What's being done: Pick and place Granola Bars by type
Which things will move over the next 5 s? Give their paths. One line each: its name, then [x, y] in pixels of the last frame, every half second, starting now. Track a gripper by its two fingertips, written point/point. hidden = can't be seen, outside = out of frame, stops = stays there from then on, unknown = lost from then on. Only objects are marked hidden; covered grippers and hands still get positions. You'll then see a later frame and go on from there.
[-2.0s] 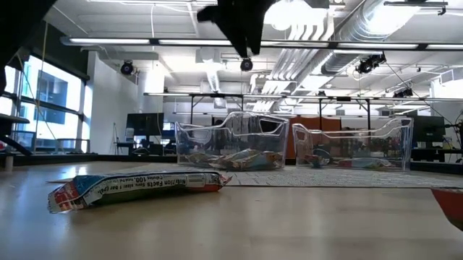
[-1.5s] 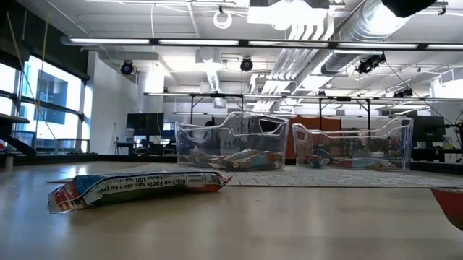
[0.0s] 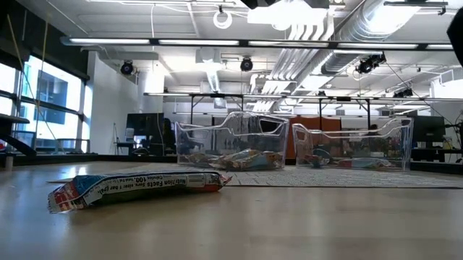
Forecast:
red-ended granola bar: hidden hidden hidden hidden [365, 42] [367, 81] [366, 127] [367, 138] [361, 146] [355, 154] [351, 159]
robot's left gripper: [256, 6]/[270, 1] [257, 5]/[271, 1] [256, 6]/[270, 1] [255, 6]/[269, 2] [254, 6]/[268, 2] [263, 2]/outside [267, 2]/outside [268, 1]/outside [268, 3]/outside [268, 4]/outside outside
robot's right gripper: outside outside outside outside [365, 38]/[364, 39] [360, 85]/[362, 86] [358, 132]/[362, 132] [357, 144]/[360, 143] [351, 138]/[353, 136] [349, 146]/[351, 144] [347, 133]/[350, 130]

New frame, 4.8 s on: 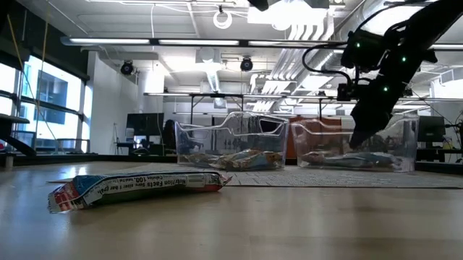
blue, green and red granola bar: [136, 189] [136, 189] [146, 186] [170, 178] [263, 119] [375, 68] [370, 74] [366, 87] [356, 97] [325, 82] [337, 85]
robot's left gripper: [266, 7]/outside [217, 23]/[240, 0] [153, 174]/[170, 180] [160, 189]/[170, 195] [274, 117]/[274, 117] [384, 62]/[384, 62] [376, 69]/[376, 69] [376, 69]/[380, 65] [365, 72]/[374, 64] [331, 26]/[339, 19] [318, 33]/[326, 28]
robot's right gripper: [350, 147]/[352, 144] [335, 109]/[336, 110] [329, 76]/[327, 82] [357, 48]/[341, 56] [381, 77]/[361, 78] [399, 72]/[375, 70] [395, 72]/[378, 70] [395, 76]/[387, 75] [364, 97]/[361, 97] [335, 77]/[334, 77] [349, 68]/[349, 68]

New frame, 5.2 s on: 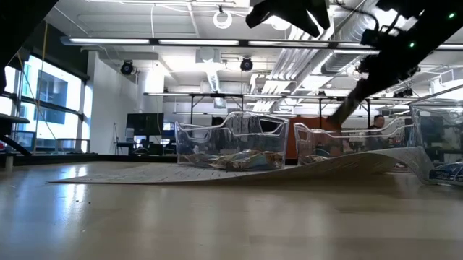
blue, green and red granola bar: [349, 105] [367, 149] [364, 157] [362, 162] stops
clear plastic bin with blue bars: [443, 139] [443, 139] [447, 137] [456, 131] hidden hidden hidden hidden hidden hidden hidden
robot's left gripper: [318, 33]/[326, 28] [323, 24]/[331, 18] [329, 10]/[339, 2] [326, 6]/outside [289, 5]/outside outside [149, 30]/[153, 28] [166, 28]/[168, 25] [170, 41]/[170, 38] [107, 18]/[105, 12] [111, 17]/[108, 12]
robot's right gripper: [356, 96]/[357, 96] [361, 121]/[365, 119] [380, 112]/[378, 117] outside [418, 69]/[416, 70] outside outside outside outside outside outside

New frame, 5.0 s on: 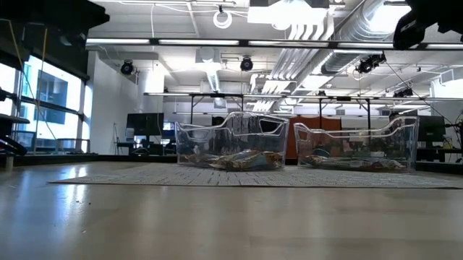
robot's left gripper: [111, 17]/[108, 12] [121, 45]/[117, 40] [118, 66]/[114, 61] [115, 71]/[111, 66] stops
robot's right gripper: outside outside [375, 28]/[375, 28] stops

